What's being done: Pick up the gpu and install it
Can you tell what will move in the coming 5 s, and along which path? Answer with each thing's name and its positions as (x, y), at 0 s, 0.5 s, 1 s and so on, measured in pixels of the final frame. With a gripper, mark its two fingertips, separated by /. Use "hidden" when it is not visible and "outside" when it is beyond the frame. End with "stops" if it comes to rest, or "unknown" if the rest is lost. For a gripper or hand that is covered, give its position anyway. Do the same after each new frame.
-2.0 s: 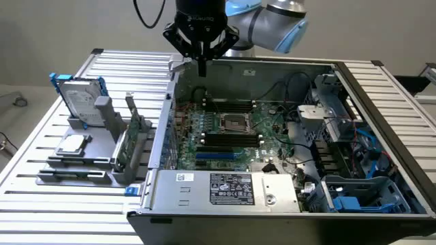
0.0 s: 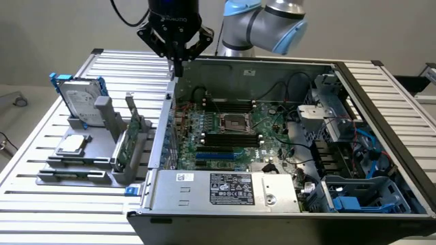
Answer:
gripper: (178, 74)/(178, 74) (166, 76)/(166, 76) (155, 79)/(155, 79) (146, 81)/(146, 81) (142, 82)/(142, 82) (136, 84)/(136, 84) (128, 85)/(127, 85) (124, 86)/(124, 86) (123, 88)/(122, 88) (121, 91)/(121, 91) (120, 92)/(119, 92)

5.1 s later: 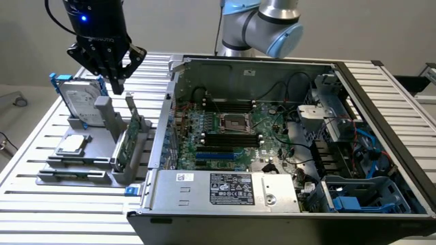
gripper: (120, 92)/(119, 92) (120, 92)/(119, 92) (120, 92)/(119, 92) (124, 92)/(115, 91) (127, 94)/(111, 92) (126, 102)/(109, 100) (126, 108)/(109, 107) (127, 113)/(110, 112) (127, 117)/(110, 116) (124, 120)/(107, 119) (122, 123)/(105, 122)

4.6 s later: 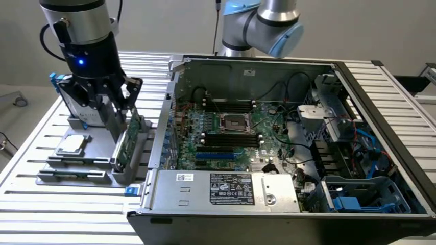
gripper: (123, 120)/(106, 120) (122, 123)/(105, 123) (123, 126)/(107, 126) (124, 128)/(108, 128) (126, 131)/(110, 131) (127, 133)/(112, 133) (130, 136)/(114, 135) (131, 137)/(116, 137) stops

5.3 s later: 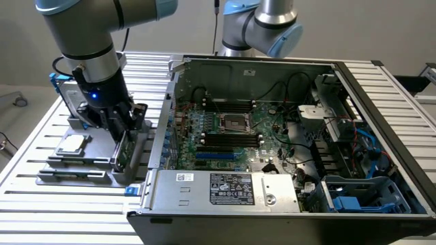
green graphics card: (127, 141) (127, 141) (127, 141) (126, 141) (126, 141) (124, 137) (122, 133) (120, 129) (118, 122) (115, 114) (113, 106)
gripper: (132, 138)/(118, 138) (132, 138)/(118, 137) (129, 138)/(122, 138) (129, 138)/(122, 138) (129, 137)/(122, 137) (127, 133)/(120, 133) (126, 128)/(118, 128) (123, 121)/(115, 121) (120, 113)/(112, 113) (117, 105)/(108, 105) (115, 97)/(106, 97)

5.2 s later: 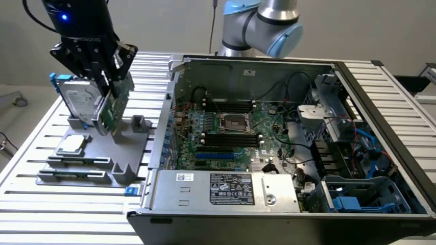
green graphics card: (112, 103) (123, 98) (133, 93) (144, 88) (154, 83) (166, 83) (179, 83) (191, 84) (205, 86) (219, 88) (232, 89)
gripper: (116, 95)/(107, 94) (124, 88)/(115, 88) (134, 80)/(125, 79) (145, 72)/(136, 72) (158, 69)/(148, 68) (171, 69)/(161, 68) (185, 69)/(175, 69) (198, 70)/(188, 70) (211, 72)/(201, 72) (223, 76)/(214, 75) (236, 80)/(226, 79)

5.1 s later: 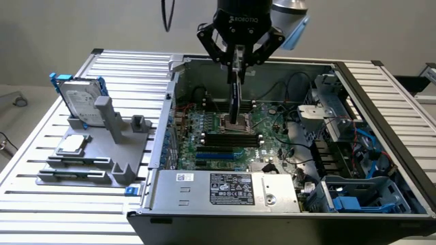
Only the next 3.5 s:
green graphics card: (235, 90) (242, 92) stops

